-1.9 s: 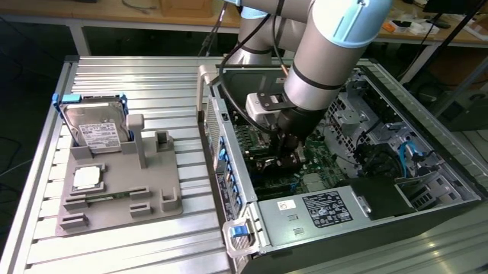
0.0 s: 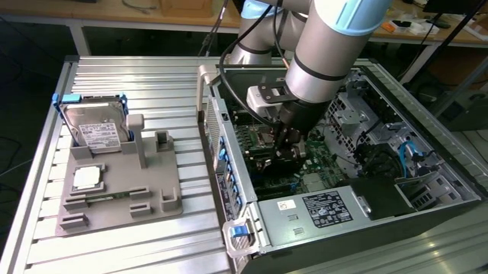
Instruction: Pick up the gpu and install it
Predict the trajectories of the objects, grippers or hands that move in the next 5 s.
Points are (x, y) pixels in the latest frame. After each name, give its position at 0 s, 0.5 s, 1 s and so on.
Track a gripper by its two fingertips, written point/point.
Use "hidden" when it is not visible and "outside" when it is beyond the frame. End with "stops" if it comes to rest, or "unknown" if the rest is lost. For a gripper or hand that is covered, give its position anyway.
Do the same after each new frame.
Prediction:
gripper: (275, 156)/(276, 156) (275, 156)/(276, 156) (274, 156)/(274, 156) (265, 157)/(266, 158) (261, 158)/(261, 158) (260, 159)/(260, 160) (260, 160)/(260, 161) (260, 160)/(260, 161) (261, 158)/(261, 158) stops

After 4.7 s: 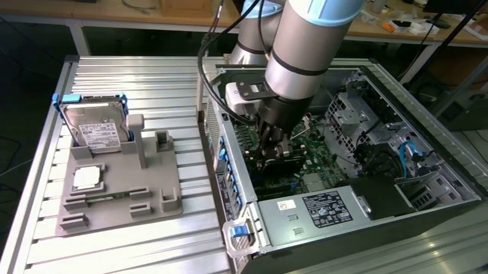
gripper: (262, 155)/(262, 156) (262, 156)/(262, 156) (261, 156)/(261, 156) (260, 155)/(260, 156) (257, 155)/(257, 155) (253, 154)/(253, 154) (249, 153)/(249, 153) (247, 151)/(247, 151) (245, 149)/(245, 149) stops

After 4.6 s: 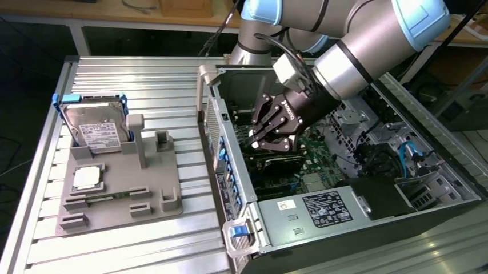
gripper: (244, 149)/(244, 149) (242, 151)/(242, 151) (240, 152)/(241, 153) (240, 153)/(240, 153) (240, 153)/(240, 153) (240, 155)/(240, 156) (240, 156)/(240, 156) (241, 156)/(241, 156) (243, 156)/(243, 156) (244, 159)/(244, 159) (244, 161)/(244, 161)

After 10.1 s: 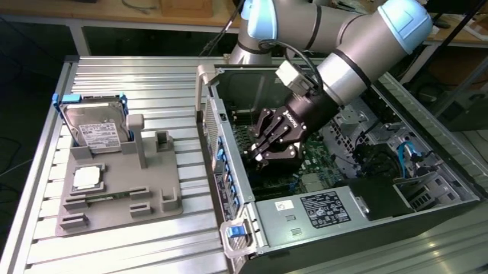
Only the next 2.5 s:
gripper: (247, 164)/(247, 164) (247, 160)/(247, 160) (246, 154)/(246, 154) (248, 155)/(248, 155) (252, 156)/(252, 156) (256, 157)/(256, 157)

